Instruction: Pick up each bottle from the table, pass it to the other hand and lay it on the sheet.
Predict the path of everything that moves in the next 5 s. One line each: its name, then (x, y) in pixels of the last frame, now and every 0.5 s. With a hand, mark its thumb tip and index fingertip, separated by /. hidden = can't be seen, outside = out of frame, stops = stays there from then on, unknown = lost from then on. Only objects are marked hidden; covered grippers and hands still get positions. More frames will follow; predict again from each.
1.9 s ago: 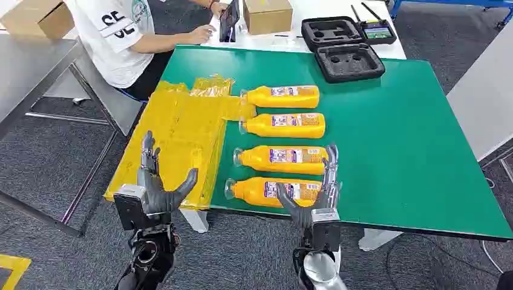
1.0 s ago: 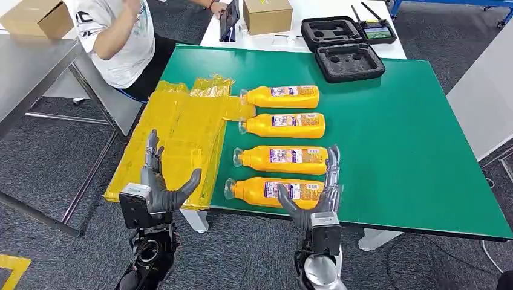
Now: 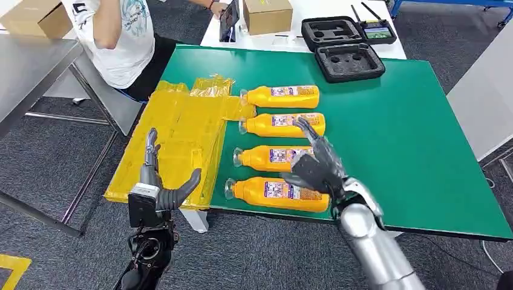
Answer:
left robot hand: (198, 170)/(154, 129) (195, 167)/(150, 128) (191, 166)/(145, 129) (190, 166)/(144, 129) (190, 165)/(145, 127) (190, 163)/(145, 126) (188, 164)/(143, 127) (187, 165)/(142, 129) stops
right robot hand: (283, 175)/(297, 119) (279, 177)/(278, 125) (279, 181)/(271, 131) (280, 188)/(270, 139) (283, 195)/(273, 147) (287, 202)/(276, 155) (288, 205)/(277, 158) (288, 207)/(277, 162) (286, 208)/(274, 165) (284, 210)/(272, 169) (283, 212)/(271, 178)
human hand on the left: outside (160, 46)/(163, 54) (160, 63)/(162, 73) (161, 75)/(160, 85) stops

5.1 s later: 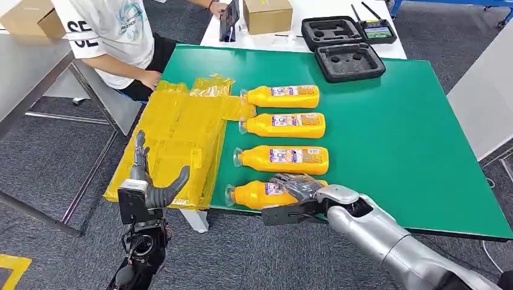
orange detergent bottle: (280, 195) (280, 198) (277, 198) (266, 179) (256, 158) (256, 157) (233, 173) (220, 175) (213, 179) (207, 183) (204, 182)
left robot hand: (186, 167)/(141, 131) (186, 167)/(141, 131) (184, 169)/(139, 135) (180, 170)/(135, 137) (181, 170)/(139, 135) (196, 177)/(166, 136) (228, 194)/(210, 150) (236, 195)/(228, 146) (229, 193)/(224, 147) (222, 191)/(220, 149) (221, 189)/(218, 153)
right robot hand: (283, 212)/(271, 179) (282, 214)/(274, 180) (281, 214)/(276, 181) (271, 197)/(270, 162) (254, 181)/(265, 141) (248, 181)/(270, 143) (231, 201)/(246, 159) (222, 208)/(236, 163) (216, 209)/(230, 167) (211, 210)/(224, 170) (207, 210)/(221, 169)

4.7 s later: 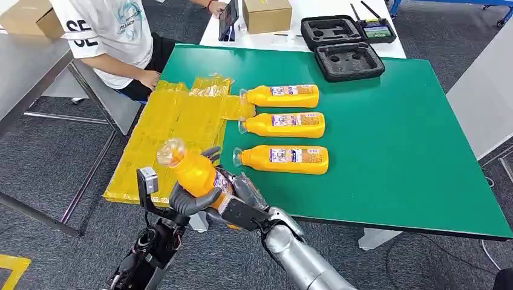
orange detergent bottle: (204, 184) (204, 181) (198, 173) (181, 164) (170, 146) (163, 130) (164, 137) (161, 155) (159, 158) (159, 158) (155, 161)
left robot hand: (220, 190)/(219, 149) (221, 188)/(218, 156) (217, 178)/(206, 158) (201, 165)/(180, 152) (184, 155)/(176, 131) (169, 149)/(177, 112) (166, 158)/(181, 122) (169, 174)/(179, 142) (171, 176)/(179, 144) (170, 178)/(178, 145) (166, 181)/(176, 148)
right robot hand: (208, 211)/(222, 171) (206, 209)/(220, 167) (213, 200)/(225, 153) (235, 191)/(240, 128) (259, 188)/(262, 121) (278, 185)/(282, 119) (278, 184)/(281, 118) (273, 183)/(274, 116) (267, 182)/(267, 117) (265, 182)/(265, 118) (263, 182)/(261, 120)

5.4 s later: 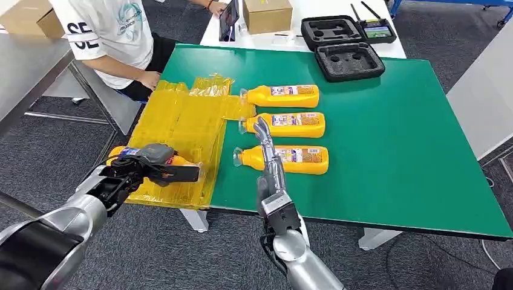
orange detergent bottle: (153, 164) (156, 167) (159, 172) (159, 174) (159, 175) (159, 175) (162, 168) (180, 109) (191, 77) stops
left robot hand: (164, 184)/(176, 151) (174, 186)/(184, 151) (183, 179)/(192, 149) (181, 173)/(193, 142) (171, 161)/(171, 131) (157, 149)/(144, 118) (148, 140)/(124, 109) (153, 143)/(133, 113) (158, 145)/(141, 115) (159, 147)/(143, 118) (158, 149)/(141, 120)
right robot hand: (261, 179)/(258, 120) (240, 183)/(256, 121) (219, 183)/(252, 120) (217, 183)/(252, 121) (236, 174)/(261, 117) (259, 163)/(271, 112) (283, 154)/(286, 107) (304, 156)/(305, 110) (311, 169)/(310, 126) (309, 178)/(307, 137) (305, 182)/(302, 140)
human hand on the left: (159, 75)/(159, 85) (159, 75)/(159, 85) (159, 75)/(159, 85) (159, 75)/(159, 85) (154, 98)/(147, 114) (146, 126)/(132, 150) (143, 146)/(122, 174) (166, 98)/(157, 113) (215, 108)/(215, 123) (245, 141)/(246, 159) (254, 154)/(253, 170)
human hand on the right: (225, 6)/(222, 14) (225, 6)/(222, 14) (225, 6)/(222, 14) (225, 6)/(222, 14) (216, 6)/(217, 13) (205, 6)/(210, 11) (194, 12)/(202, 14) (186, 51)/(196, 54) (183, 65)/(199, 68) stops

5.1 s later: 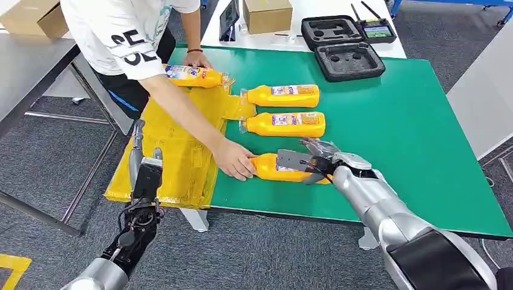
orange detergent bottle: (289, 168) (288, 168) (287, 172) (280, 157) (269, 128) (253, 144) (230, 162) (222, 165) (215, 168) (207, 170) (205, 171)
left robot hand: (158, 149)/(141, 121) (158, 148)/(142, 121) (159, 147)/(143, 120) (165, 150)/(153, 123) (175, 155)/(171, 127) (208, 171)/(196, 128) (226, 186)/(204, 149) (230, 189)/(217, 146) (232, 191)/(229, 142) (226, 188)/(224, 141) (224, 189)/(223, 141)
right robot hand: (305, 183)/(301, 141) (302, 189)/(297, 149) (301, 193)/(295, 155) (286, 179)/(292, 145) (264, 156)/(286, 123) (248, 174)/(273, 140) (229, 192)/(245, 154) (226, 199)/(239, 158) (221, 204)/(234, 161) (213, 204)/(227, 162) (212, 205)/(224, 163)
human hand on the left: (256, 156)/(255, 172) (208, 97)/(208, 115) (172, 53)/(173, 61) (161, 47)/(163, 56) (158, 77)/(155, 91) (156, 79)/(153, 94) (154, 87)/(149, 101) stops
human hand on the right: (185, 64)/(200, 67) (185, 64)/(200, 67) (185, 64)/(202, 66) (178, 51)/(190, 48) (179, 38)/(189, 37) (184, 46)/(192, 48) stops

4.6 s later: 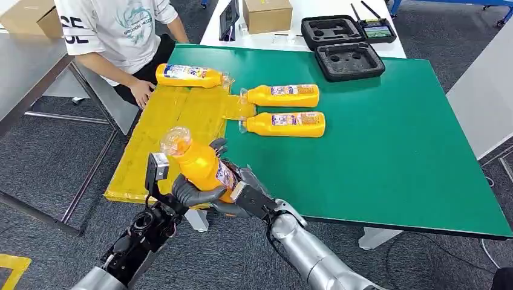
orange detergent bottle: (205, 171) (205, 172) (204, 172) (202, 172) (193, 164) (180, 153) (159, 130) (168, 123) (168, 145) (164, 156) (160, 167)
orange detergent bottle: (284, 125) (284, 125) (284, 125) (284, 125) (284, 125) (284, 125) (284, 125) (284, 125) (284, 125) (285, 132) (289, 164)
left robot hand: (224, 188)/(224, 140) (224, 189)/(223, 141) (223, 188)/(224, 151) (221, 187)/(216, 159) (213, 178)/(206, 151) (202, 164)/(190, 140) (177, 140)/(161, 119) (167, 141)/(174, 105) (168, 161)/(180, 129) (165, 173)/(176, 141) (161, 183)/(174, 150)
right robot hand: (212, 204)/(225, 162) (211, 205)/(224, 163) (211, 205)/(224, 164) (209, 205)/(220, 161) (217, 190)/(224, 142) (226, 176)/(229, 126) (239, 170)/(234, 120) (244, 175)/(235, 120) (243, 177)/(234, 122) (239, 177)/(227, 123) (236, 179)/(224, 125)
human hand on the left: (155, 87)/(151, 99) (155, 87)/(151, 99) (155, 87)/(151, 99) (154, 87)/(150, 99) (153, 89)/(149, 100) (151, 90)/(147, 101) (151, 90)/(147, 101) (152, 89)/(148, 100) (167, 86)/(164, 96) (232, 91)/(228, 102) (260, 157)/(246, 174)
human hand on the right: (181, 47)/(188, 50) (181, 47)/(188, 50) (181, 47)/(188, 50) outside outside outside outside outside outside (188, 51)/(197, 53) (190, 52)/(198, 55)

